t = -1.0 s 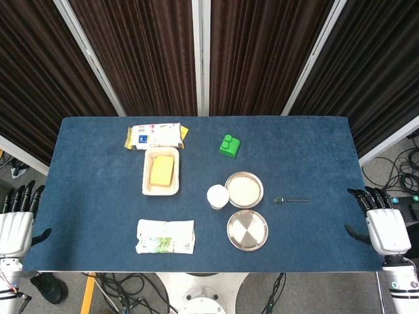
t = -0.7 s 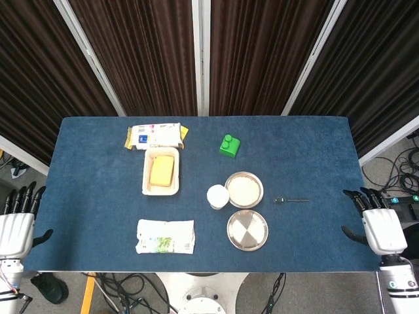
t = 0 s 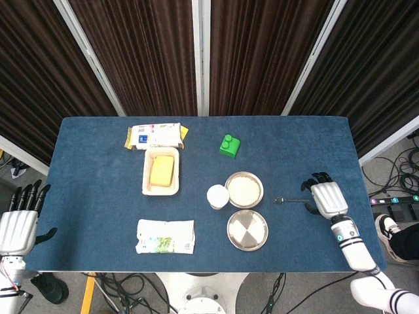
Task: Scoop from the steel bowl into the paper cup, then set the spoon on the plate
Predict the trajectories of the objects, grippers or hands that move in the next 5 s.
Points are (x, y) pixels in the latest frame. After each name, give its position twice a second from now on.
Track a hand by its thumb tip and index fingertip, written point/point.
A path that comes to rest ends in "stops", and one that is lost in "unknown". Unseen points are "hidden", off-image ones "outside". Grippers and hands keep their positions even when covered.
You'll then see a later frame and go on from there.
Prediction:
clear plastic spoon: (292, 200) (292, 200) (292, 200) (292, 200) (292, 200) (295, 193) (263, 183) (253, 184) (253, 187) (258, 184) (254, 182)
right robot hand: (305, 204)/(302, 190) (296, 207)/(293, 198) (295, 203)/(293, 198) (295, 202)/(292, 198) (295, 202)/(292, 198) (299, 195)/(295, 190) (265, 184)/(261, 180) (254, 186)/(250, 181) (256, 187)/(251, 182) (263, 186)/(258, 180) (259, 184)/(254, 179)

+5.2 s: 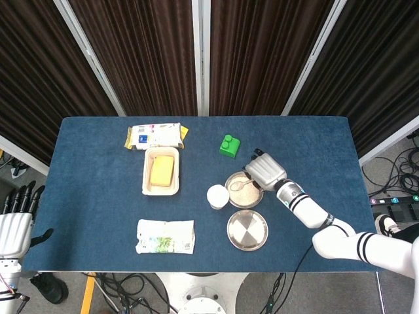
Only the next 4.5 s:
clear plastic spoon: (249, 182) (231, 183) (223, 182) (220, 181) (221, 181) (225, 181) (240, 194) (251, 215) (251, 227) (250, 228)
right robot hand: (255, 184)/(249, 179) (234, 184)/(230, 179) (227, 181)/(223, 173) (227, 179)/(219, 173) (227, 178)/(221, 173) (229, 180)/(222, 175) (244, 194)/(236, 185) (256, 215)/(249, 205) (253, 228)/(246, 217) (284, 221)/(274, 197)

